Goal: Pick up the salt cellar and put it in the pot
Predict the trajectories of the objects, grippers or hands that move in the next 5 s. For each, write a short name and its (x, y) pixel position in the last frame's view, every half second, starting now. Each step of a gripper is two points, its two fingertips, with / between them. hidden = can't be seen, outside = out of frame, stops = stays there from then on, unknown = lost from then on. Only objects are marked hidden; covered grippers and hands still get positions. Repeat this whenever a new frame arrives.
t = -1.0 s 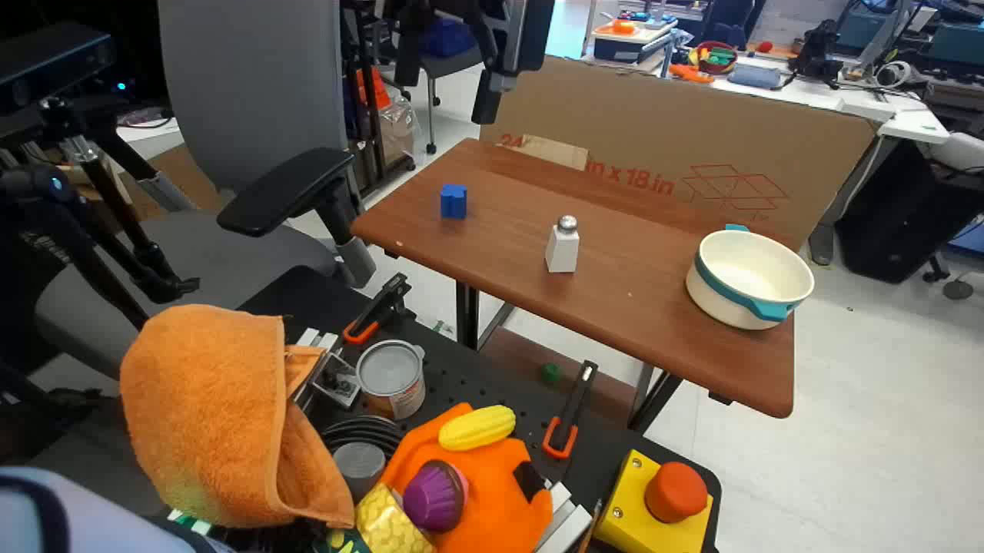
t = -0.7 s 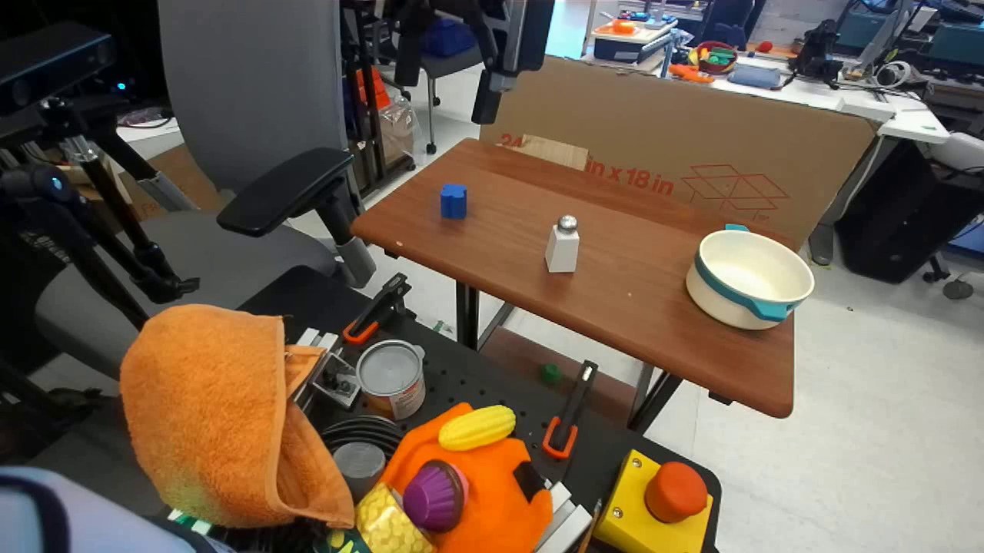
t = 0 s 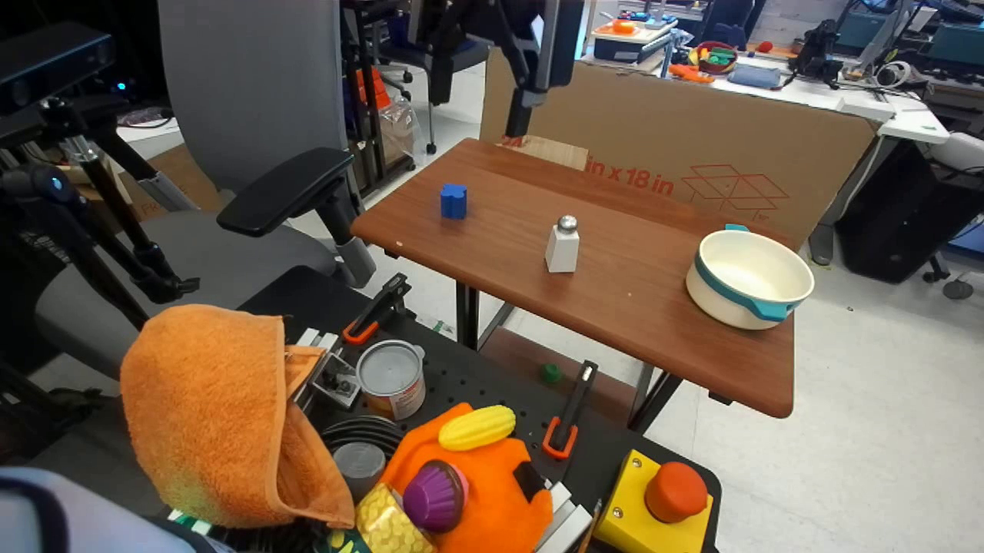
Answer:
white salt cellar with silver cap: (563, 246) (563, 246) (563, 246) (563, 246) (563, 243) (612, 210) (733, 187) (733, 215) (733, 243) (733, 261) (731, 261)
gripper: (515, 134)/(444, 105) (614, 190)/(533, 188) (632, 211)/(559, 217) (597, 235)/(539, 242) (574, 249)/(548, 250) (622, 215)/(594, 210) (767, 199)/(733, 191) (780, 234)/(749, 226) (754, 267)/(726, 259) (757, 273)/(722, 263) (791, 251)/(713, 232)

